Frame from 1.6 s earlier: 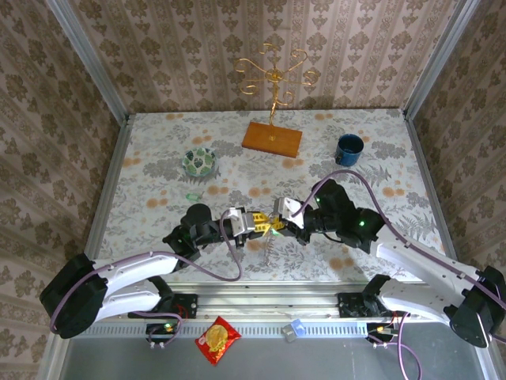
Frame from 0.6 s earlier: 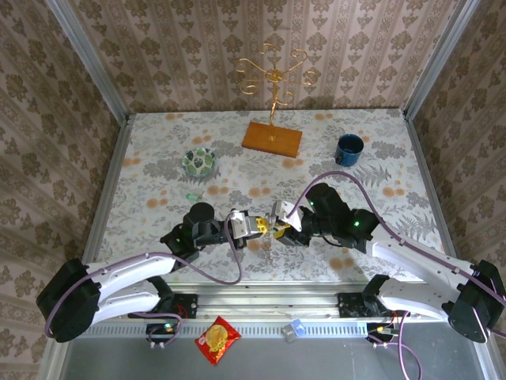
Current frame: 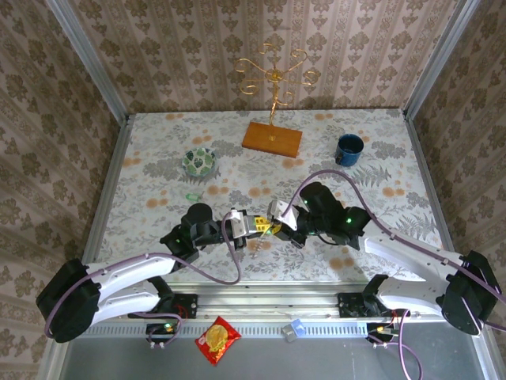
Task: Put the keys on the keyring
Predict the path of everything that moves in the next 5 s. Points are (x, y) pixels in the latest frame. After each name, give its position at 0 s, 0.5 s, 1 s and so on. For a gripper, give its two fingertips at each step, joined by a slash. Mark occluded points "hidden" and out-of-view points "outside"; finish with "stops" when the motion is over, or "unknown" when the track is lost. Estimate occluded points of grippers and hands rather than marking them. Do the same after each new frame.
robot's right gripper: (273, 230)/(273, 230) (277, 231)/(279, 223) (273, 229)/(274, 223) (275, 229)/(275, 228) (274, 230)/(274, 230) (276, 233)/(278, 224) (274, 233)/(275, 229) (270, 232)/(271, 230) (275, 230)/(277, 219) stops

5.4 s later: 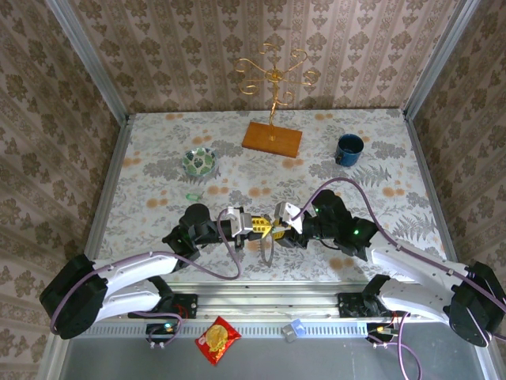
metal keyring plate with small rings: (266, 243) (273, 243) (268, 242) (269, 236) (240, 226) (227, 228) (235, 233) (246, 238) (255, 241) stops
key with green tag: (274, 230) (276, 230) hidden hidden hidden hidden hidden hidden (289, 239) stops
robot's left gripper: (271, 226)/(271, 226) (271, 225)/(271, 225) (269, 226)/(269, 226) (257, 204)/(265, 220) (198, 180)/(218, 189) (183, 182)/(204, 188) (188, 182)/(210, 189) (194, 180)/(213, 187) (212, 186)/(229, 192) (209, 215)/(222, 215) (218, 232)/(232, 231)
robot's right gripper: (272, 235)/(274, 225) (272, 233)/(272, 231) (276, 226)/(276, 225) (279, 222)/(280, 221) (246, 207)/(246, 206) (243, 212)/(243, 211) (280, 233)/(280, 232) (296, 234)/(297, 222) (283, 219)/(293, 214) (273, 229)/(282, 225) (278, 229)/(287, 230)

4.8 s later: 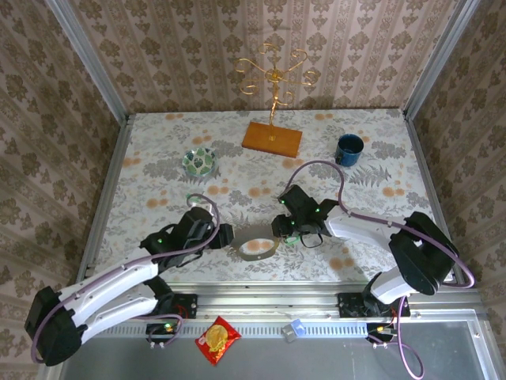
metal keyring plate with small rings: (255, 241) (255, 241) (255, 241) (255, 241) (254, 243) (253, 243) (252, 242) (252, 242) (259, 236) (276, 220) (276, 224)
robot's left gripper: (217, 231)/(230, 230) (220, 228)/(233, 227) (220, 224)/(234, 224) (220, 224)/(234, 223) (220, 223)/(233, 223) (219, 223)/(233, 223) (219, 222)/(232, 222) (218, 222)/(232, 222) (215, 217)/(229, 218) (215, 194)/(230, 202) (236, 198)/(242, 208)
robot's right gripper: (276, 229)/(284, 228) (284, 233)/(293, 236) (285, 232)/(292, 236) (283, 232)/(287, 235) (285, 233)/(285, 233) (282, 227)/(282, 227) (281, 229)/(282, 229) (280, 229)/(281, 230) (279, 222)/(279, 222) (274, 201)/(274, 201) (270, 209)/(270, 209)

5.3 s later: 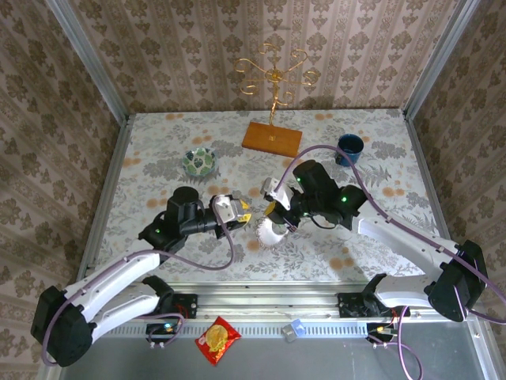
metal keyring plate with small rings: (273, 230) (267, 233) (262, 236) (261, 234) (262, 234) stops
robot's left gripper: (248, 207)/(250, 214) (257, 217)/(257, 224) (259, 221)/(259, 226) (259, 224)/(259, 225) (260, 223)/(260, 223) (262, 222)/(262, 222) (263, 222)/(263, 222) (261, 218)/(262, 225) (260, 222)/(260, 229) (259, 224)/(260, 231) (260, 229)/(260, 229)
robot's right gripper: (266, 214)/(266, 214) (263, 219)/(263, 219) (260, 223)/(260, 222) (260, 223)/(260, 222) (270, 215)/(275, 203) (267, 222)/(270, 212) (265, 220)/(265, 220) (264, 220)/(264, 220) (261, 226)/(261, 226) stops

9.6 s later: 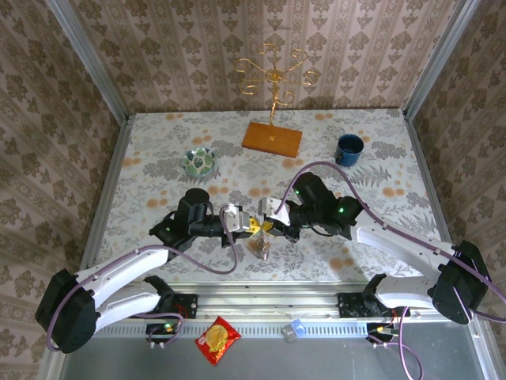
metal keyring plate with small rings: (263, 240) (261, 235) (258, 230) (233, 203) (167, 195) (161, 206) (160, 204) (158, 205) (160, 205) (166, 207) (195, 204)
key with green tag: hidden hidden hidden hidden (195, 196) (195, 196) hidden (192, 196) (206, 206) (229, 222) (237, 229)
robot's left gripper: (260, 227)/(260, 227) (260, 226)/(260, 226) (254, 216)/(254, 216) (224, 186)/(224, 187) (157, 181)/(157, 181) (144, 188)/(145, 188) (145, 188)/(145, 188) (146, 188)/(146, 188) (147, 188)/(148, 188) (159, 189)/(159, 189) (186, 190)/(186, 190)
robot's right gripper: (263, 228)/(263, 228) (262, 227)/(262, 227) (271, 220)/(273, 211) (268, 206)/(272, 199) (218, 202)/(223, 196) (197, 198)/(205, 195) (195, 198)/(202, 196) (198, 198)/(203, 197) (202, 199)/(202, 199) (227, 207)/(227, 207) (259, 226)/(263, 224)

